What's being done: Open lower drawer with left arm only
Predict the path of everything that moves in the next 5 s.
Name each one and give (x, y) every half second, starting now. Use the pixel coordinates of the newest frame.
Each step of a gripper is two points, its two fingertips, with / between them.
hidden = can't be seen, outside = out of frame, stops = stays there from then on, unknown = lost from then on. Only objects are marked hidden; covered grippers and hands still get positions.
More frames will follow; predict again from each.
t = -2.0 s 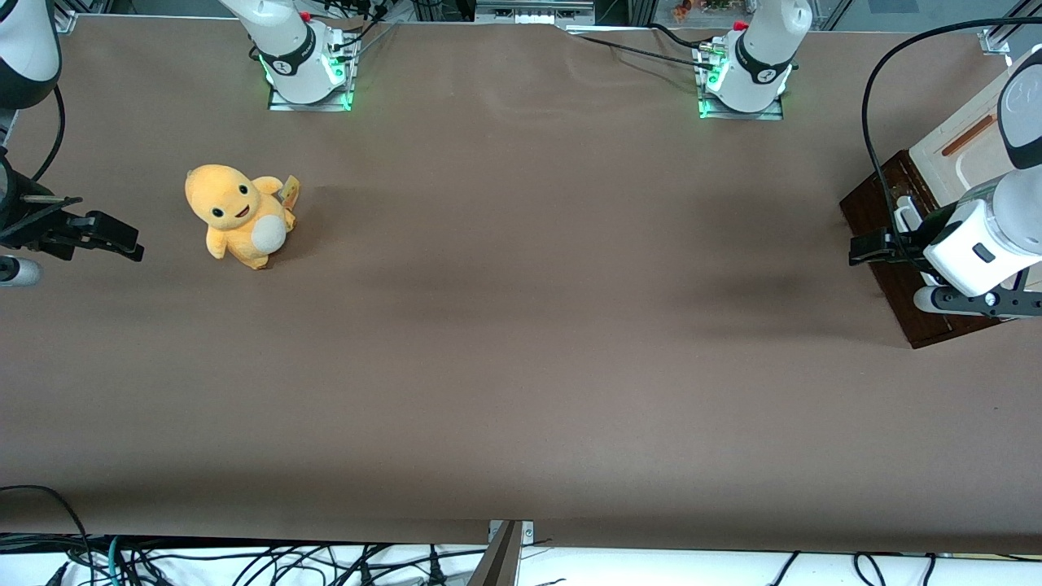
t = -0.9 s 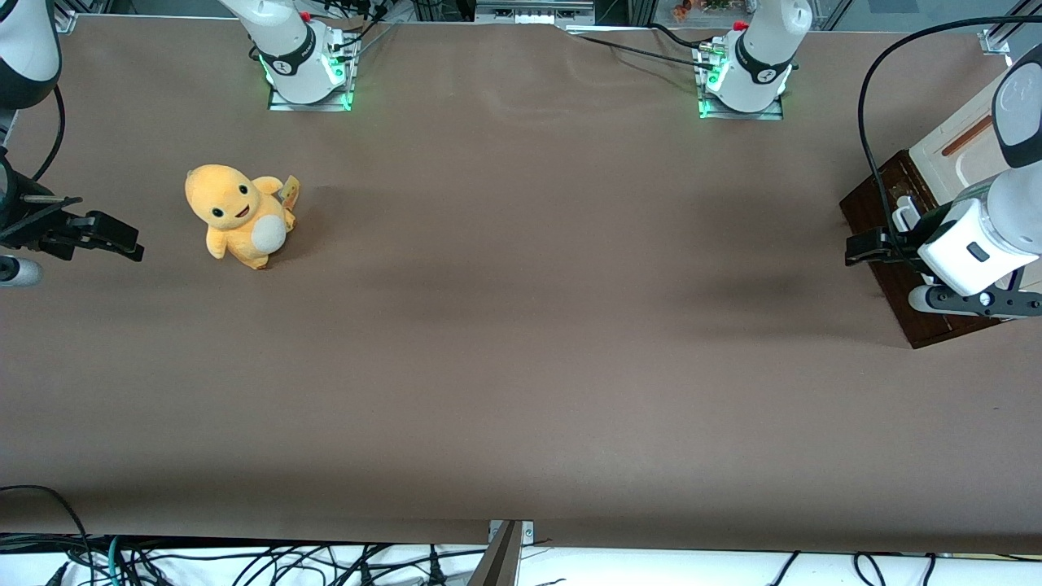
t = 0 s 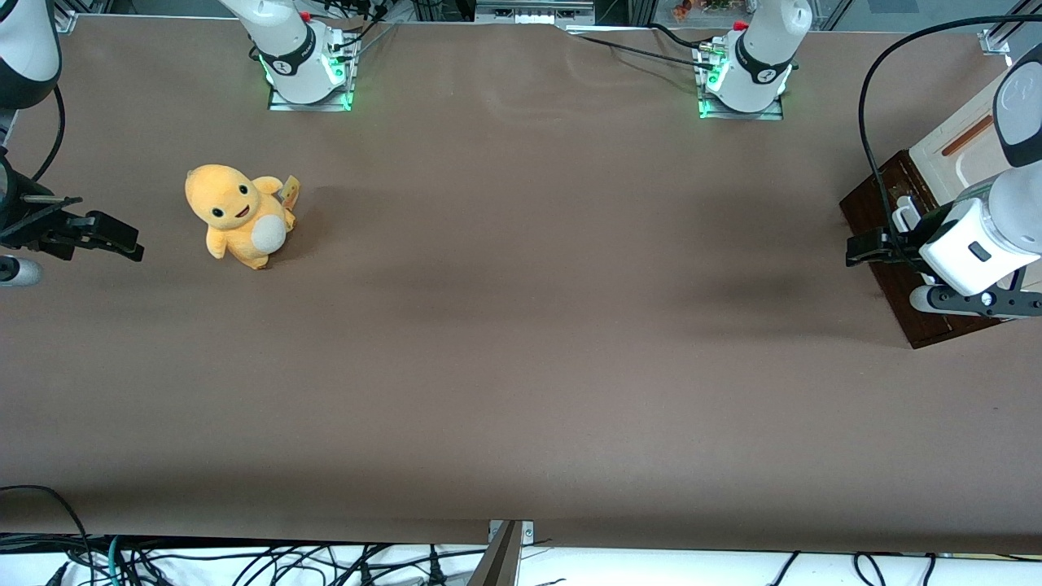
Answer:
gripper: (849, 260)/(911, 264) (853, 264)/(918, 267) (851, 264)/(919, 258) (820, 268)/(882, 253) (810, 279)/(862, 255) (820, 277)/(866, 254) (831, 272)/(872, 250) (851, 269)/(891, 248) (860, 270)/(898, 248) (884, 272)/(921, 250) (892, 274)/(926, 250)

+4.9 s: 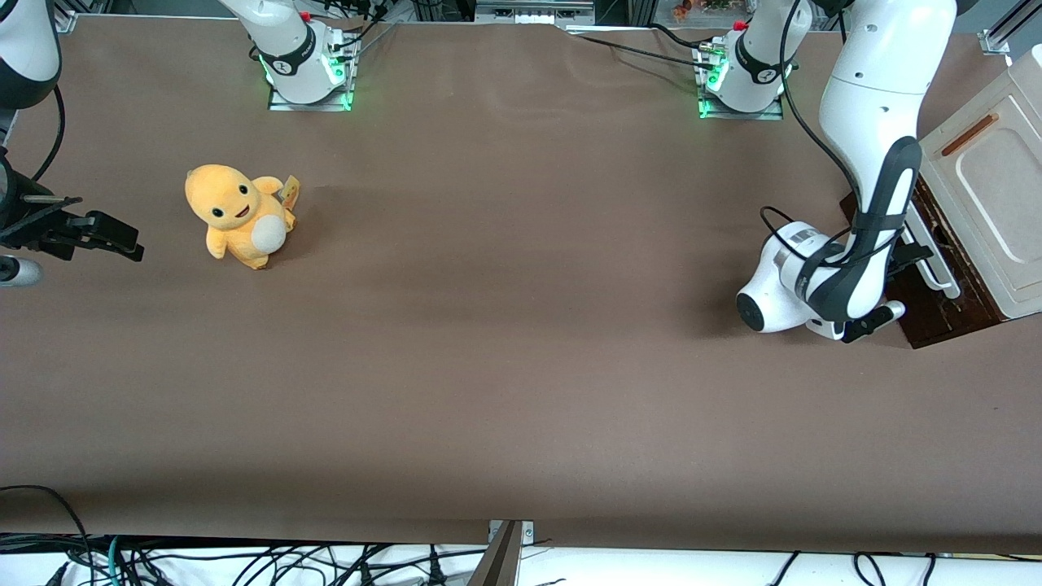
gripper: (891, 273)/(927, 249) (900, 273)/(934, 250) (899, 265)/(930, 244) (903, 260)/(932, 243) (910, 255)/(935, 242) (918, 252)/(935, 244) (919, 253)/(931, 246) (919, 253)/(926, 249) (915, 254)/(923, 250) stops

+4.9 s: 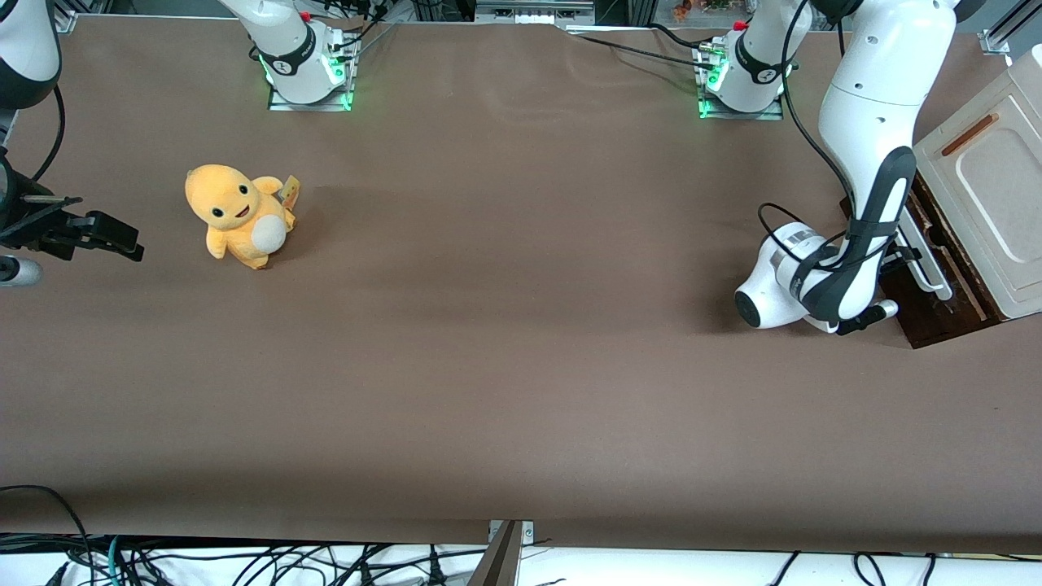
dark wooden drawer with white handle: (951, 247) (946, 248) (940, 249) (937, 250) (932, 251) (929, 251) (927, 251) (922, 251) (915, 251) stops
gripper: (910, 255)/(917, 251) (902, 255)/(909, 251) (896, 257)/(903, 253) (891, 258)/(898, 254) (887, 258)/(895, 254) (883, 259)/(890, 255) (881, 259)/(888, 255) (880, 259)/(887, 255) (868, 258)/(875, 254) (858, 254)/(871, 247) (843, 261)/(878, 241)

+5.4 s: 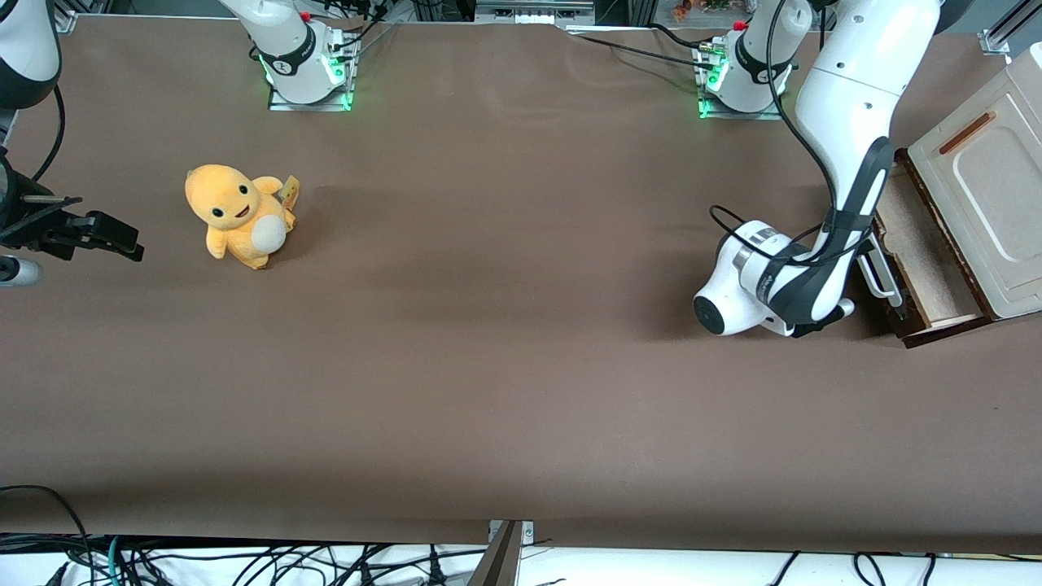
gripper: (834, 263)/(868, 243) (807, 275)/(851, 256) (800, 276)/(852, 258) (806, 272)/(867, 260) (809, 290)/(870, 283) (827, 293)/(888, 293) (844, 290)/(904, 293) (845, 292)/(904, 295) (857, 289)/(916, 293) (868, 290)/(928, 296) (873, 289)/(933, 298)

